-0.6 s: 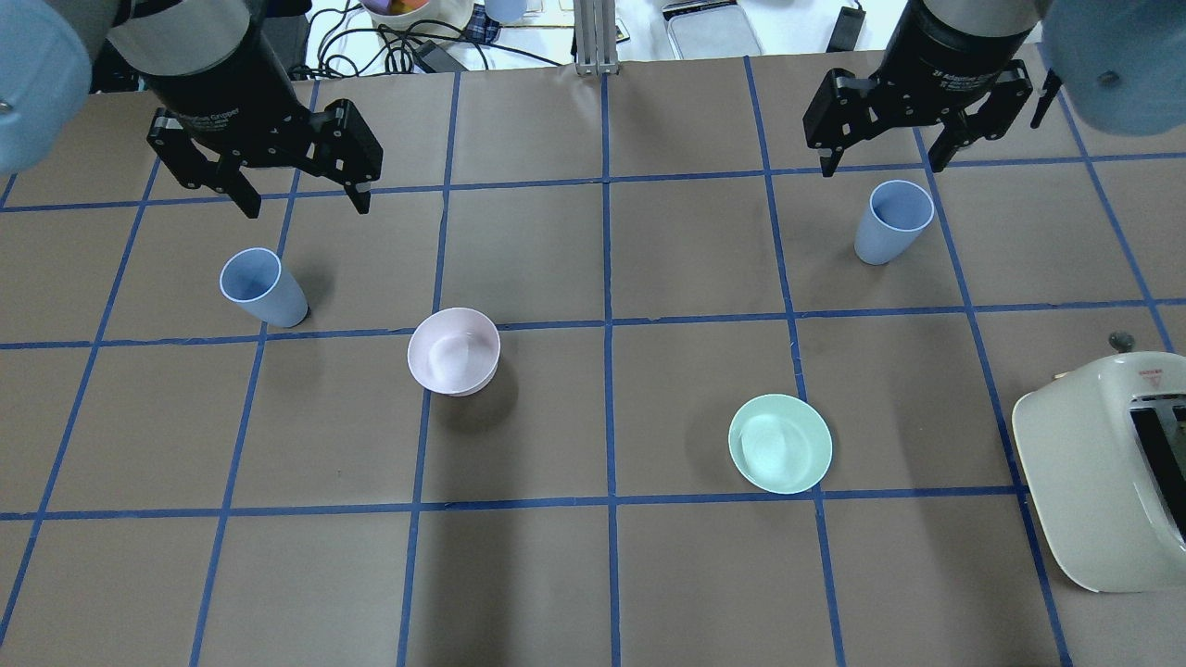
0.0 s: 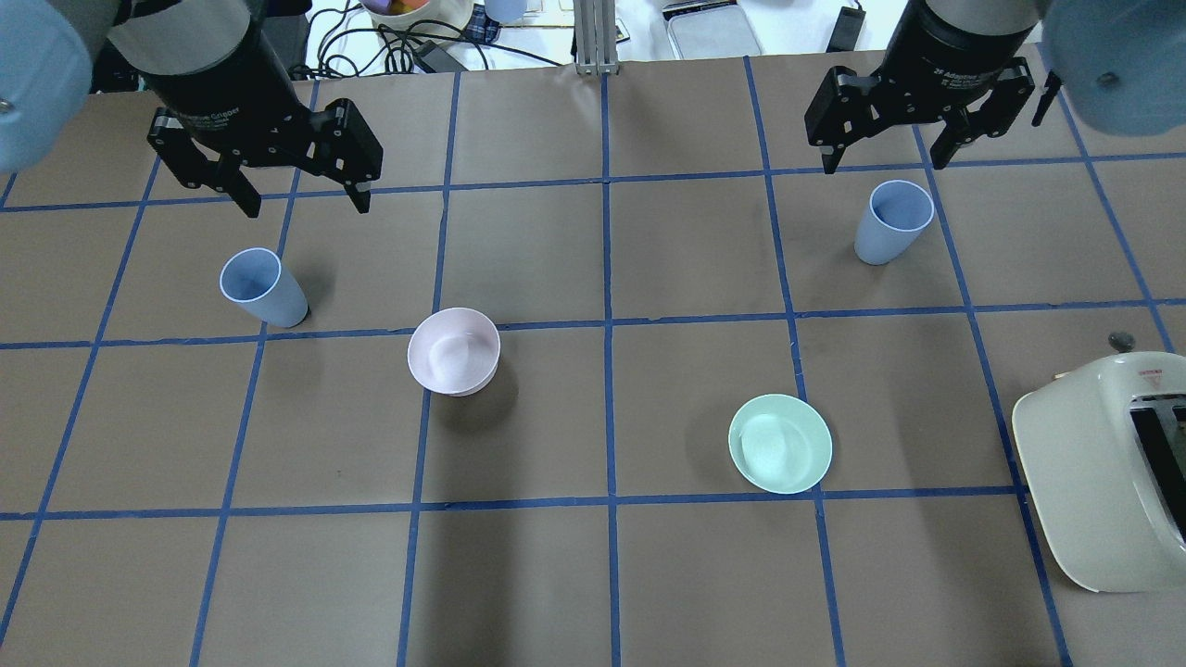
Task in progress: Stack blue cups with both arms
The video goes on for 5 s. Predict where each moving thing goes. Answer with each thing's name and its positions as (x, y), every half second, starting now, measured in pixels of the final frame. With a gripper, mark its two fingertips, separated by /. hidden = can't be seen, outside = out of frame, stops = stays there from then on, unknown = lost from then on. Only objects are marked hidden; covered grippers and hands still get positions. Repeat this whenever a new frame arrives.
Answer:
blue cup: (263, 287) (263, 287) (263, 287) (266, 291) (268, 295) (283, 289) (367, 222) (465, 214) (563, 206) (595, 213) (599, 219)
robot's left gripper: (262, 210)/(362, 205) (258, 217)/(356, 212) (290, 228)/(369, 225) (267, 267)/(339, 270) (251, 294)/(313, 299) (300, 292)/(306, 292) (391, 220)/(394, 220) (537, 209)/(541, 208) (608, 192)/(611, 191) (621, 203)/(624, 202) (618, 213)/(630, 211)
robot's right gripper: (831, 166)/(930, 162) (833, 169)/(932, 165) (831, 172)/(930, 168) (832, 174)/(930, 170) (832, 175)/(930, 171) (831, 176)/(929, 172) (836, 171)/(935, 165) (938, 159)/(1031, 148) (970, 164)/(1047, 152) (937, 180)/(1004, 172) (914, 196)/(976, 191)

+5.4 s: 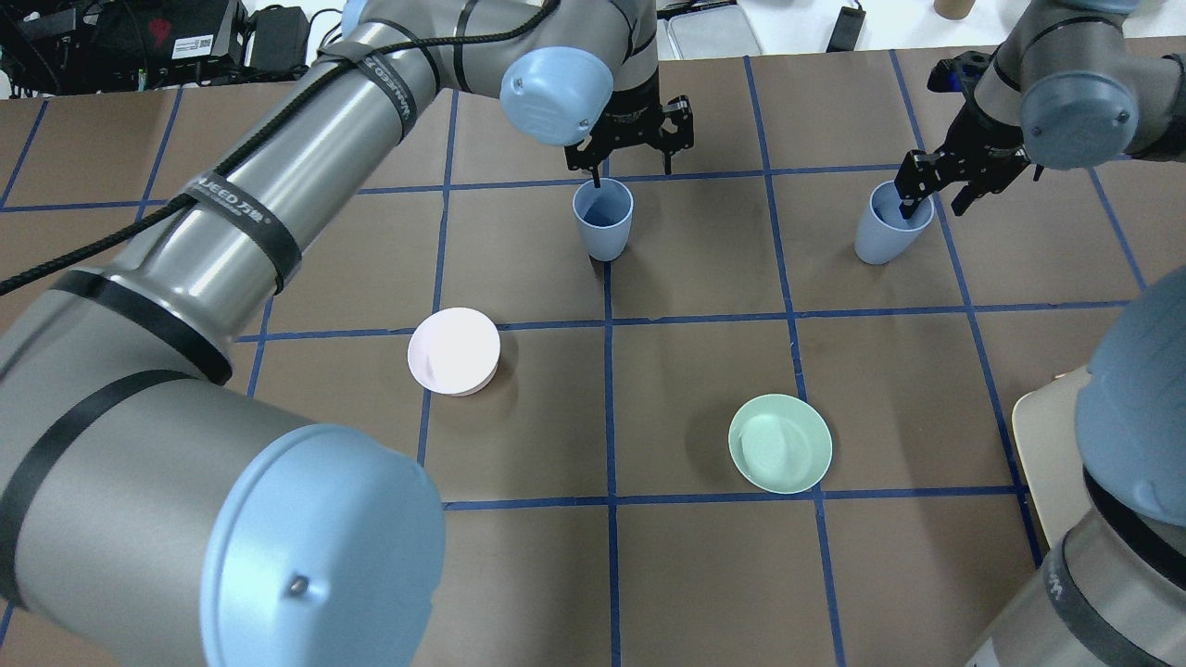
blue cup: (893, 221) (882, 216) (805, 190) (718, 161) (634, 154) (605, 162) (603, 170) (602, 186) stops
robot's left gripper: (599, 183)/(659, 171) (509, 137)/(595, 134) (386, 174)/(480, 169) (298, 206)/(393, 198) (291, 218)/(385, 210) stops
robot's right gripper: (905, 210)/(957, 207) (902, 209)/(922, 209) (901, 184)/(905, 184) (771, 141)/(775, 142) (662, 154)/(666, 155) (637, 158)/(641, 159) (636, 166)/(639, 167) (632, 170)/(641, 172) (652, 125)/(711, 133) (804, 91)/(887, 82) (864, 133)/(961, 120)

